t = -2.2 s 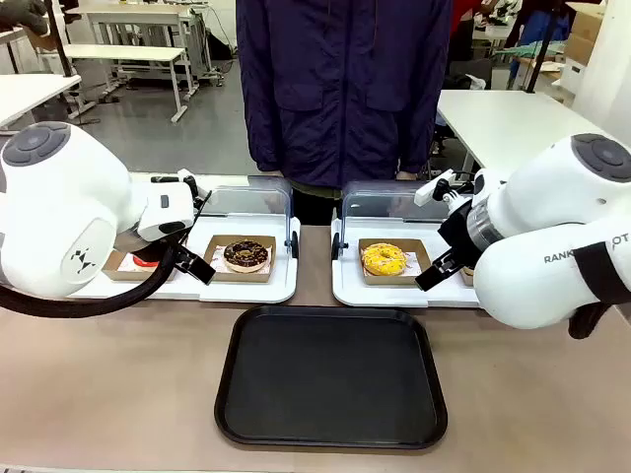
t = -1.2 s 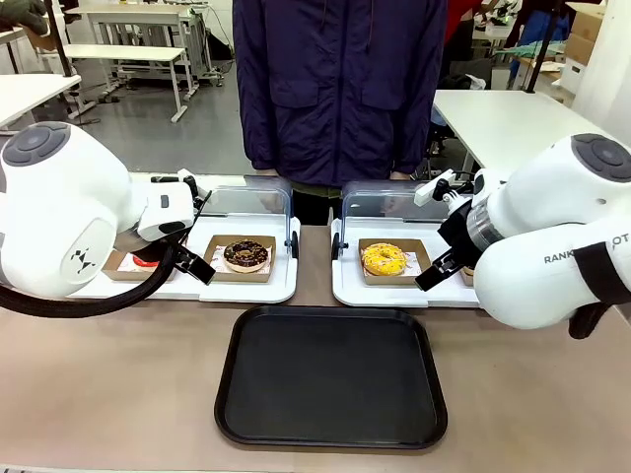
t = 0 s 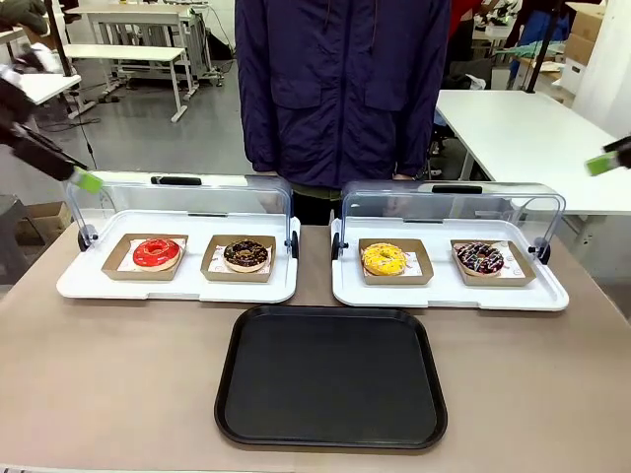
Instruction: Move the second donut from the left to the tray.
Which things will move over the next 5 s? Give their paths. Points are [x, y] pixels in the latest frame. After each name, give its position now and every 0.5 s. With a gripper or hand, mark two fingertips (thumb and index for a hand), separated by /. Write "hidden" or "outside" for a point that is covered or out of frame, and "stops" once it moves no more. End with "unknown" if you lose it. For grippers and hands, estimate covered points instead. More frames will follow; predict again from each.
robot's left gripper: [93, 188]/[82, 171] [39, 184]/[42, 163] [21, 183]/[25, 162] [17, 185]/[21, 163] stops
robot's right gripper: [618, 152]/[601, 167] outside outside stops

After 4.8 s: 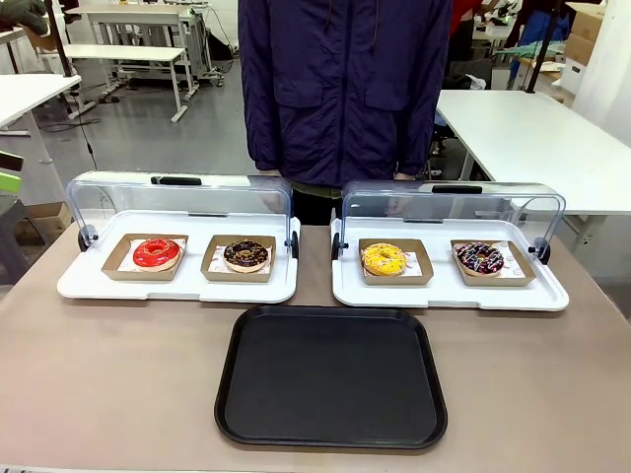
hand on the left: [282, 201]/[276, 212] [282, 201]/[276, 212] [281, 201]/[275, 212] [280, 200]/[274, 211] [281, 195]/[275, 206] [282, 189]/[275, 202] [245, 158]/[247, 178] [236, 159]/[241, 181] stops
hand on the right: [390, 205]/[395, 216] [390, 205]/[395, 216] [390, 205]/[395, 216] [389, 205]/[394, 216] [389, 205]/[394, 216] [389, 205]/[394, 216] [388, 206]/[393, 217] [380, 203]/[384, 214] [363, 198]/[368, 210] [361, 198]/[366, 209] [382, 204]/[387, 215]
robot's left gripper: [16, 185]/[19, 163] [16, 185]/[19, 163] [16, 185]/[19, 163] [16, 185]/[19, 163] [16, 185]/[19, 163] [16, 185]/[19, 163] [16, 185]/[19, 163] [16, 185]/[19, 163] [16, 185]/[19, 163] [16, 185]/[19, 163] [54, 183]/[58, 160]

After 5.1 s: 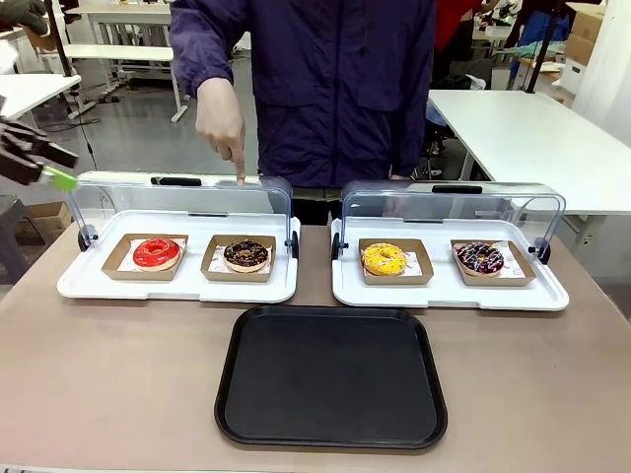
hand on the right: [386, 206]/[391, 217] [399, 207]/[404, 218] stops
robot's left gripper: [77, 187]/[80, 163] [155, 235]/[162, 205] [185, 277]/[199, 247] [190, 279]/[204, 249] [198, 285]/[213, 255] [199, 285]/[213, 255] [204, 281]/[216, 251] [205, 288]/[217, 258] [212, 283]/[219, 266] [213, 284]/[219, 269] [215, 279]/[216, 277]

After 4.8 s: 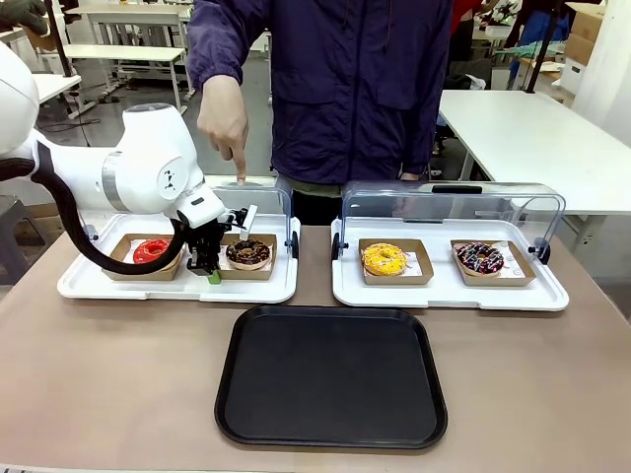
chocolate sprinkle donut in paper box: [243, 255] [241, 257] [244, 255] [248, 239] [245, 244] [241, 260] [241, 266] [303, 294] [327, 328] [328, 349] [327, 358]
hand on the left: [237, 158]/[242, 183] [251, 147]/[251, 164] [285, 201]/[279, 212] [290, 200]/[283, 212] stops
robot's left gripper: [215, 281]/[217, 275] [214, 279]/[214, 278] [216, 276]/[216, 276] [220, 258]/[220, 258] [220, 256]/[220, 255] [207, 285]/[207, 284] [205, 295]/[205, 294] [263, 318]/[264, 317] [296, 363]/[296, 362] [297, 385]/[298, 384] [296, 404]/[296, 394]

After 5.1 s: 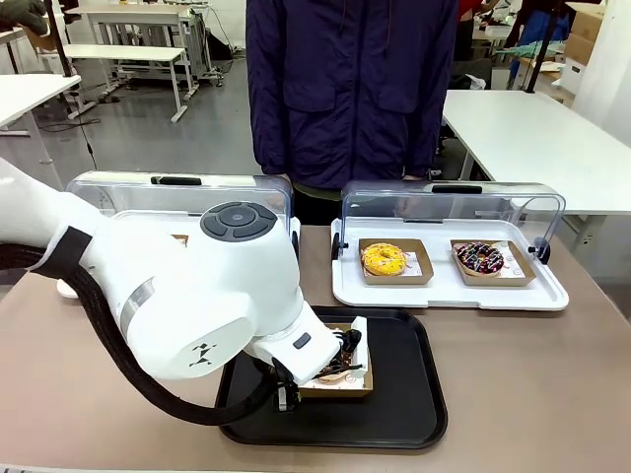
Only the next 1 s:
robot's left gripper: [295, 414]/[297, 384] [298, 412]/[300, 364] [299, 382]/[301, 329]

